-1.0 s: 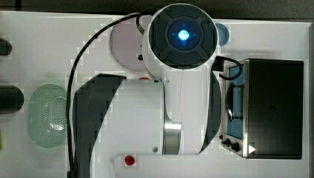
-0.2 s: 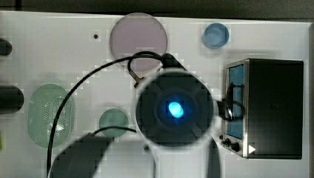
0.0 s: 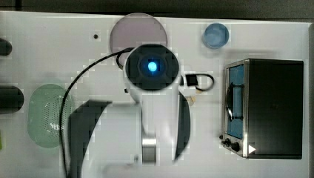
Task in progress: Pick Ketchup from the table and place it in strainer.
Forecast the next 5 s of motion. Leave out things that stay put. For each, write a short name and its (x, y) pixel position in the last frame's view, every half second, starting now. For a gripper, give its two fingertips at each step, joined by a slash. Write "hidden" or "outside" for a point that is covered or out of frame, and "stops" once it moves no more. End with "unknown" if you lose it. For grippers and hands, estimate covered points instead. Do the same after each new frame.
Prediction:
red ketchup bottle: hidden hidden (145, 102) (145, 102) (145, 100) (142, 96) (125, 81) (87, 96) (62, 115) (58, 117) (57, 117)
gripper: (164, 106)/(139, 88) (163, 101)/(139, 98) (162, 93)/(140, 96) (160, 102)/(140, 104) (156, 103)/(142, 105) (154, 99)/(138, 102) (138, 88)/(119, 91) (91, 108)/(71, 109) (55, 123)/(36, 122) (57, 125)/(32, 121) (67, 124)/(42, 119)

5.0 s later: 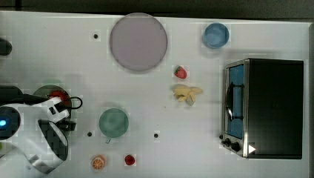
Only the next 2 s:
gripper: (69, 125)/(44, 119) (106, 108)/(81, 94) (182, 112)/(164, 85) (192, 124)/(174, 94) (173, 122)/(152, 92)

